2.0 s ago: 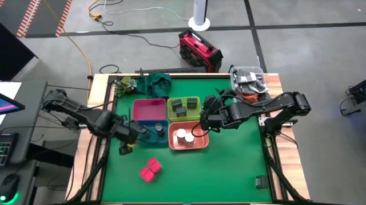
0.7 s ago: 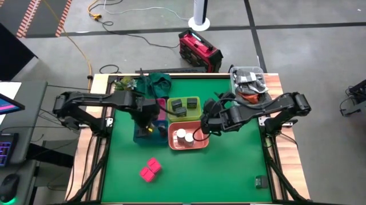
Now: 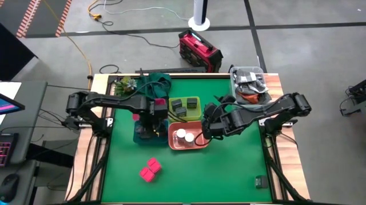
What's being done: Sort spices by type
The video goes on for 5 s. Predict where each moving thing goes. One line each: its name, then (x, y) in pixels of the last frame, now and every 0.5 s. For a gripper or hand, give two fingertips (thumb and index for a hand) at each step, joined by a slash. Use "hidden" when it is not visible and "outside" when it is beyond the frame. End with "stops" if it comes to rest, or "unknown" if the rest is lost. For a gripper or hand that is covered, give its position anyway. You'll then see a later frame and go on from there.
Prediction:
pink spice container: (147, 174) (147, 174) (147, 174) (147, 174) hidden hidden hidden (149, 172) (147, 171) (148, 155) (150, 111)
robot's left gripper: (149, 124)/(148, 132) (147, 120)/(146, 130) (148, 126)/(146, 138) (144, 165)/(140, 179) (149, 171)/(144, 184) (150, 171)/(145, 182) (148, 169)/(144, 180) (149, 169)/(145, 179) (147, 171)/(144, 179) (142, 151)/(140, 161) (147, 108)/(149, 117)

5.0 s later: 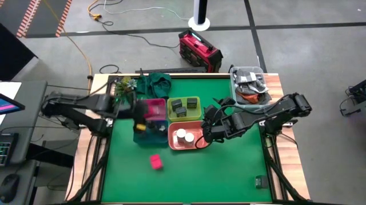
pink spice container: (150, 111) (143, 109) (141, 108) stops
robot's left gripper: (147, 108)/(149, 117) (142, 98)/(145, 105) (140, 105)/(143, 112) (142, 98)/(145, 107) (150, 116)/(150, 128) (154, 142)/(150, 154) (158, 155)/(151, 166) (159, 156)/(151, 166) (161, 157)/(151, 166) stops
robot's right gripper: (204, 107)/(213, 97) (204, 107)/(213, 97) (204, 107)/(213, 97) (204, 107)/(213, 97) (211, 107)/(219, 97) (229, 111)/(238, 100) (235, 129)/(242, 118) (231, 138)/(239, 127) (227, 141)/(234, 130) (224, 142)/(231, 132) (224, 142)/(231, 132)

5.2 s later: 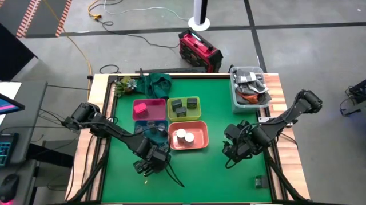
pink spice container: hidden hidden hidden (165, 112) (161, 93) (156, 100) (154, 105) stops
robot's left gripper: (161, 159)/(151, 166) (159, 160)/(152, 166) (163, 153)/(156, 159) (165, 114)/(161, 122) (159, 86)/(159, 94) (155, 97)/(155, 104) (153, 104)/(153, 111) (155, 100)/(155, 110) (163, 88)/(164, 100) (166, 103)/(165, 116) (168, 109)/(167, 123)
robot's right gripper: (223, 142)/(230, 131) (223, 142)/(230, 131) (223, 142)/(230, 131) (222, 142)/(229, 132) (218, 142)/(225, 131) (219, 142)/(225, 130) (219, 142)/(225, 130) (219, 142)/(225, 130) (227, 149)/(233, 138) (249, 164)/(255, 153) (255, 181)/(267, 172)

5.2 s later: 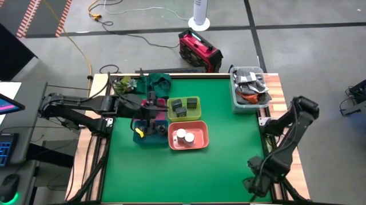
robot's left gripper: (169, 109)/(168, 122) (170, 110)/(168, 123) (170, 110)/(169, 123) (170, 110)/(169, 123) (169, 110)/(168, 123) (169, 111)/(168, 124) (168, 111)/(167, 124) (163, 107)/(162, 121) (153, 96)/(154, 110) (150, 97)/(152, 110) (147, 100)/(149, 112)
robot's right gripper: (257, 188)/(270, 181) (258, 189)/(270, 181) (257, 188)/(269, 181) (253, 186)/(264, 177) (253, 173)/(263, 164) (256, 176)/(268, 168) (250, 175)/(261, 168) (250, 173)/(256, 168) (246, 148)/(250, 143) (221, 119)/(224, 114) (199, 107)/(200, 101)

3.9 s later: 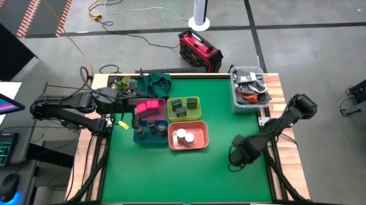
robot's left gripper: (155, 97)/(156, 111) (151, 97)/(152, 111) (147, 99)/(150, 112) (144, 99)/(147, 111) (142, 100)/(145, 111) (142, 100)/(144, 112) (147, 112)/(148, 125) (147, 121)/(148, 133) (147, 109)/(149, 117) (143, 109)/(144, 115) (142, 112)/(142, 119)
robot's right gripper: (249, 155)/(252, 151) (226, 124)/(229, 119) (203, 107)/(204, 102) (195, 111)/(195, 105) (189, 112)/(189, 106) (188, 113)/(188, 104) (189, 108)/(190, 99) (205, 111)/(208, 101) (218, 104)/(220, 97) (220, 105)/(222, 99) (221, 109)/(223, 104)

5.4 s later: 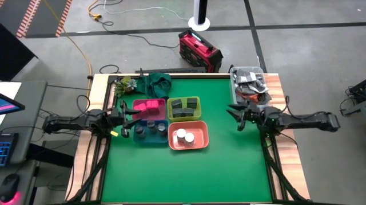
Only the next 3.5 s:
human hand: outside outside outside outside (0, 203)/(6, 197) (0, 198)/(6, 189) (0, 192)/(5, 182) (0, 189)/(5, 177)

